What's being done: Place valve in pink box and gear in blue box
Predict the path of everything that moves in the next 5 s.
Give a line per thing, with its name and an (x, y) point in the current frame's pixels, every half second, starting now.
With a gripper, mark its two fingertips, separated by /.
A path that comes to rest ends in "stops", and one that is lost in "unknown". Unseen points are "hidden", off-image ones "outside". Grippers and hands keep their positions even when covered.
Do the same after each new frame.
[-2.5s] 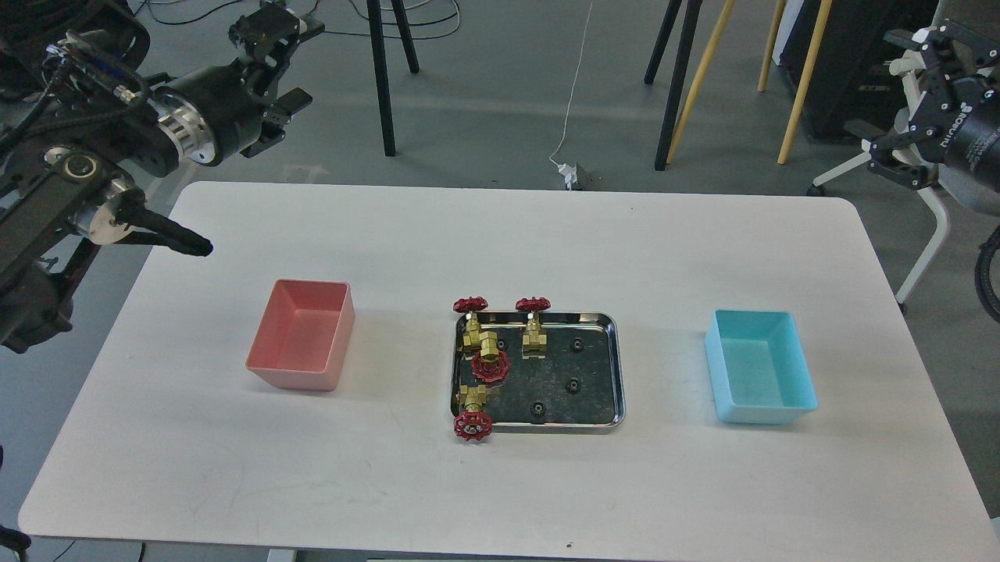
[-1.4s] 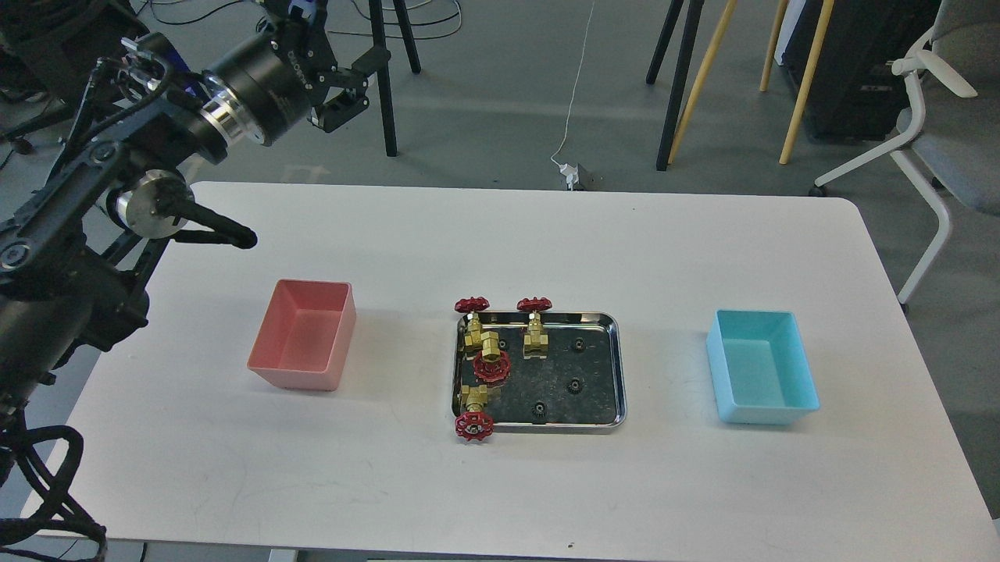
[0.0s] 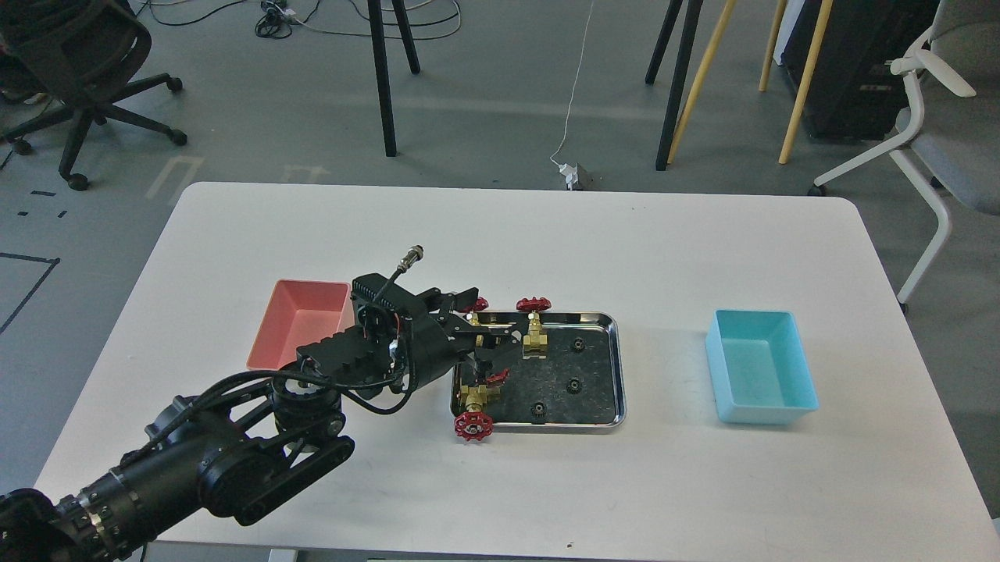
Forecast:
brass valve with red handwheel: (491, 357) (489, 357) (487, 355) (484, 354) (421, 322) (355, 287) (303, 292) (298, 304) (329, 329) stops
robot's left gripper: (521, 339)/(474, 311) (509, 370)/(462, 347) (510, 367)/(470, 349) (491, 355)/(479, 350) (496, 336)/(486, 332) (394, 257)/(384, 256) (306, 291)/(295, 291) (312, 305)/(277, 307) (298, 240)/(252, 259) outside outside
robot's right gripper: outside outside outside outside outside outside outside outside outside (827, 73)/(853, 118) (599, 301)/(644, 286)

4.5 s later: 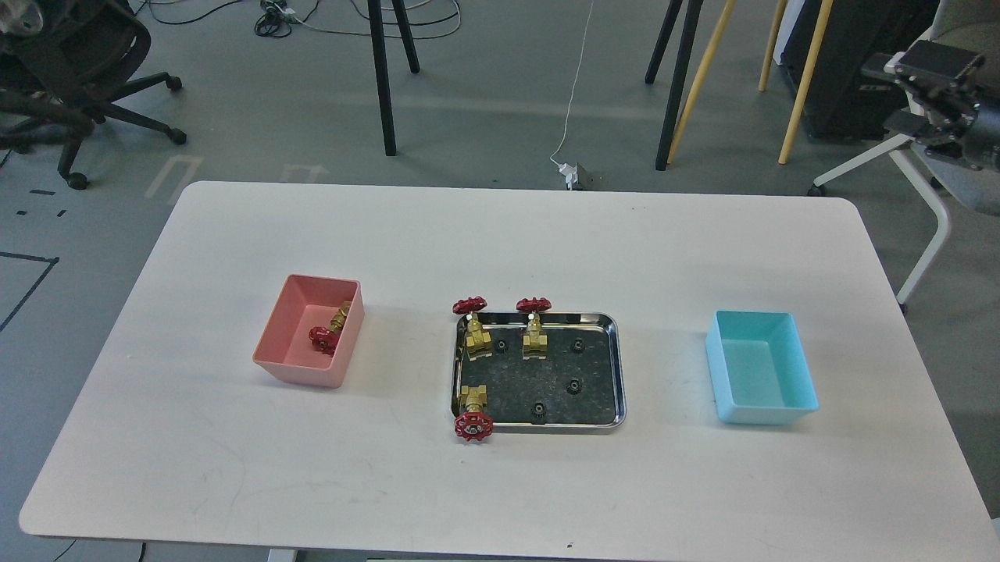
small black gear: (573, 386) (573, 386) (573, 386) (573, 386) (573, 386) (573, 386) (573, 386) (569, 391) (559, 358) (619, 304) (762, 331)
robot's right gripper: (816, 76)/(844, 119) (597, 303)/(642, 289) (538, 375)/(580, 345) (536, 402)/(571, 368) (553, 398)/(581, 369) (555, 383)/(578, 359) (553, 393)/(574, 366) (561, 391)/(573, 376) (561, 383)/(563, 380) (612, 288)/(614, 287) (767, 332)/(770, 331)

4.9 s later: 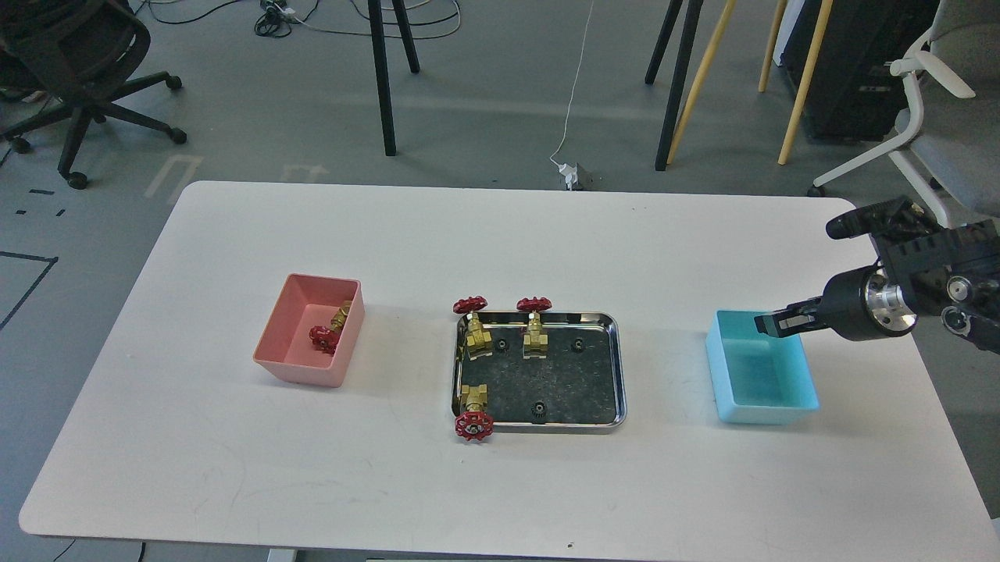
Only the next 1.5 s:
small black gear: (762, 326) (756, 368) (758, 355) (759, 342)
robot's right gripper: (762, 324)/(765, 324) (735, 348)/(785, 339) (705, 138)/(741, 168) (749, 0)/(741, 72)

